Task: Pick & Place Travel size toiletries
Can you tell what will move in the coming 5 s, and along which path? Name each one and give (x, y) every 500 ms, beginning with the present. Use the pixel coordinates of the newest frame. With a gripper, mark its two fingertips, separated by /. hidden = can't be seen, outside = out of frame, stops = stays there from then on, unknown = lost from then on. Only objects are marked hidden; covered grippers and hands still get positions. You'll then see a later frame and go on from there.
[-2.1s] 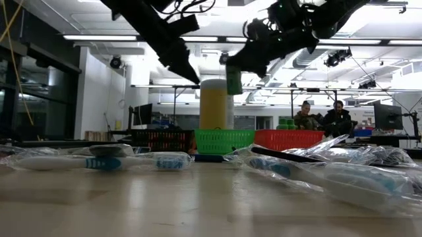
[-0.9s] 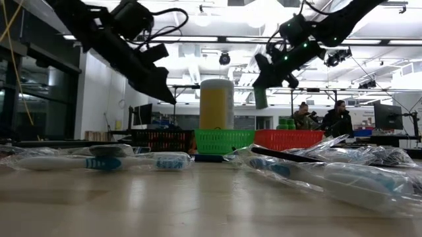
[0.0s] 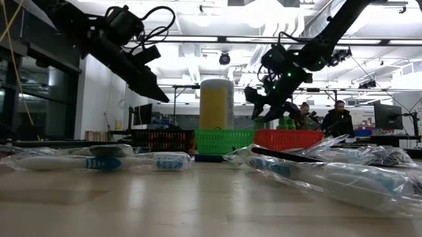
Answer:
robot's left gripper: (166, 95)/(169, 99) (163, 80)/(166, 82) (161, 69)/(163, 69) (162, 68)/(163, 68) (162, 67)/(163, 68) (162, 67)/(163, 68) (162, 67)/(163, 68) (162, 67)/(163, 68) (163, 64)/(164, 65) (163, 61)/(165, 62) (164, 56)/(167, 54)
robot's right gripper: (253, 119)/(261, 122) (256, 93)/(265, 99) (307, 78)/(319, 86) (404, 76)/outside outside outside outside outside outside (347, 105)/(349, 107) (297, 95)/(298, 96)

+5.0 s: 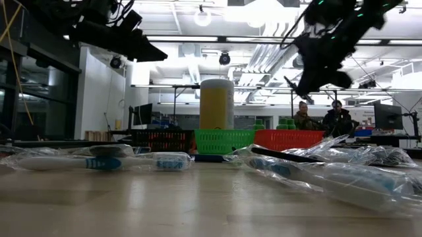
dark blue disposable razor: (299, 91) (289, 112) (286, 125) hidden hidden hidden hidden hidden hidden hidden hidden
robot's left gripper: (164, 56)/(167, 54) (163, 56)/(167, 53) (163, 58)/(167, 52) (159, 71)/(165, 60) (145, 78)/(155, 67) (139, 82)/(152, 72) (141, 105)/(159, 95) (136, 116)/(156, 107) (134, 117)/(154, 109) (134, 120)/(154, 117) (134, 134)/(159, 131)
robot's right gripper: (297, 95)/(298, 96) (291, 120)/(291, 120) (296, 130)/(296, 130) (289, 116)/(290, 118) (272, 84)/(274, 87) (266, 72)/(268, 76) (266, 70)/(267, 74) (266, 72)/(268, 76) (267, 73)/(269, 77) (266, 72)/(267, 77) (263, 70)/(264, 74)

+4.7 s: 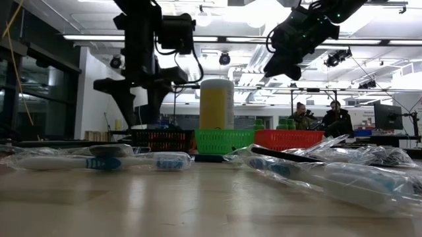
dark blue disposable razor: (142, 151) (142, 151) (142, 151) (142, 151) (142, 151) (143, 151) (151, 141) (188, 86) (220, 37) (229, 20) (231, 19)
robot's left gripper: (134, 126)/(154, 124) (135, 136)/(161, 134) (135, 142)/(161, 140) (133, 151)/(157, 151) (139, 151)/(152, 151) (139, 158)/(149, 158) (142, 156)/(145, 156) (197, 80)/(199, 78) (223, 27)/(224, 26) (231, 8)/(232, 6) (233, 1)/outside
robot's right gripper: (264, 71)/(266, 76) (262, 69)/(263, 74) (262, 69)/(263, 73) (261, 68)/(262, 72) (261, 67)/(262, 71) (261, 67)/(262, 72) (261, 67)/(262, 72) (263, 55)/(261, 61) (242, 32)/(238, 45) (228, 23)/(225, 36) (225, 21)/(225, 23)

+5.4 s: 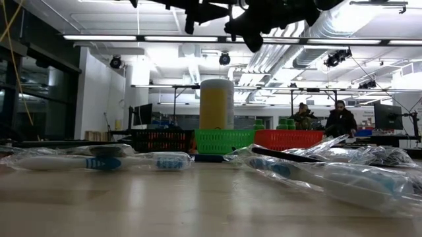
dark blue disposable razor: (232, 20) (260, 68) (282, 115) hidden hidden hidden hidden hidden hidden hidden hidden
dark blue disposable razor: (211, 158) (211, 158) (211, 158) (211, 158) (211, 158) (211, 158) (211, 158) (211, 158) (211, 157) (229, 102) (245, 53)
robot's left gripper: (231, 10)/outside (215, 31)/(222, 19) (208, 43)/(216, 32) (205, 52)/(213, 42) (210, 101)/(212, 96) (197, 138)/(188, 138) (192, 156)/(182, 157) (187, 162)/(179, 164) (181, 165)/(179, 165) (210, 113)/(210, 113) (237, 54)/(238, 54)
robot's right gripper: (227, 29)/(226, 30) (261, 83)/(261, 84) (289, 127)/(290, 127) (294, 137)/(294, 136) (290, 106)/(292, 109) (292, 90)/(294, 93) (293, 90)/(295, 94) (294, 91)/(295, 94) (294, 90)/(295, 94) (291, 75)/(290, 83) (265, 51)/(262, 59)

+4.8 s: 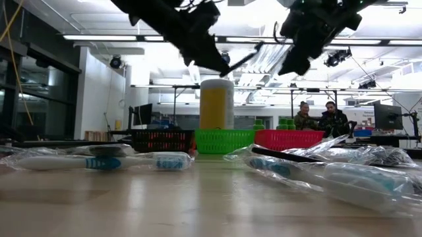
dark blue disposable razor: (242, 61) (249, 41) (249, 40) (253, 46) (272, 78) (285, 111) hidden hidden hidden hidden hidden
robot's left gripper: (229, 70)/(229, 69) (238, 51)/(239, 50) (239, 49)/(240, 48) (238, 50)/(240, 49) (223, 67)/(230, 65) (218, 74)/(226, 71) (216, 78)/(223, 74) (214, 81)/(221, 77) (211, 86)/(217, 83) stops
robot's right gripper: (281, 66)/(278, 74) (256, 35)/(252, 43) (247, 33)/(246, 38) (247, 38)/(247, 39) (267, 75)/(267, 76) (285, 114)/(286, 114) (286, 114)/(290, 115) (317, 104)/(325, 113) (315, 123)/(325, 133) (316, 135)/(327, 146) (314, 140)/(326, 151)

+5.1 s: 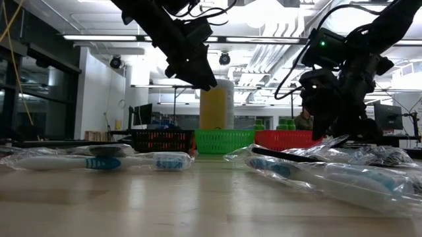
plastic-wrapped black comb: (313, 149) (313, 149) (313, 149) (308, 149) (301, 141) (272, 119) (244, 97) (232, 113) (229, 138) (228, 144) (228, 144)
robot's left gripper: (210, 88)/(216, 84) (209, 88)/(216, 84) (210, 88)/(216, 84) (209, 88)/(216, 84) (209, 88)/(216, 84) (208, 86)/(215, 81) (205, 51)/(211, 43) (205, 50)/(211, 42) (204, 51)/(210, 43) (193, 63)/(200, 54) (197, 74)/(207, 60)
robot's right gripper: (314, 141)/(326, 152) (310, 143)/(321, 154) (312, 144)/(320, 153) (315, 146)/(317, 147) (312, 138)/(312, 139) (288, 95)/(288, 95) (260, 78)/(260, 78) (247, 112)/(247, 112) (245, 108)/(249, 110) (284, 75)/(286, 89) (317, 74)/(316, 91)

